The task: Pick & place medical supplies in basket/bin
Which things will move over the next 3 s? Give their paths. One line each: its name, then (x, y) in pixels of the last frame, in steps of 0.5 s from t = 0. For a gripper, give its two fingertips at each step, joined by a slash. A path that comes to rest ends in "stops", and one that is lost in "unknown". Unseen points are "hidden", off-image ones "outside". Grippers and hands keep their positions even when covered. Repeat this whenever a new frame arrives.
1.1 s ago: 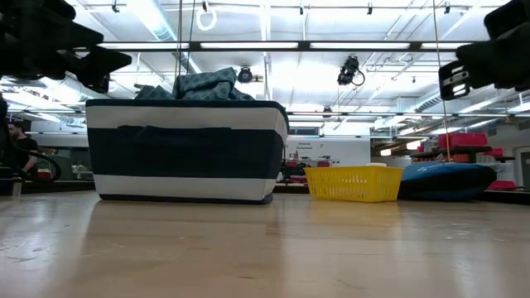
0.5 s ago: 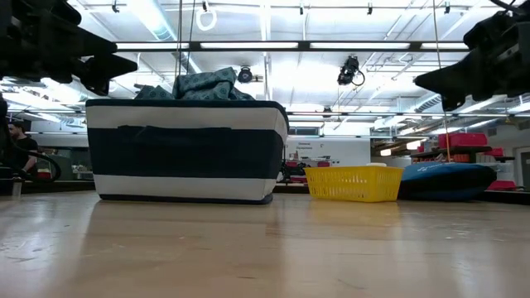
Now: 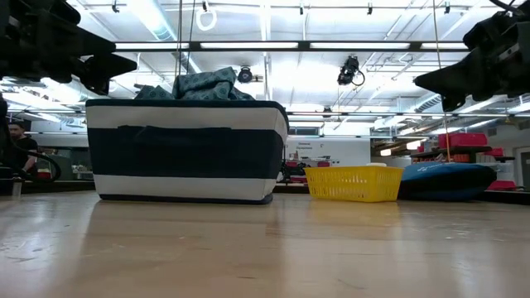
robot's left gripper: (135, 68)/(114, 52) (135, 62)/(115, 45) stops

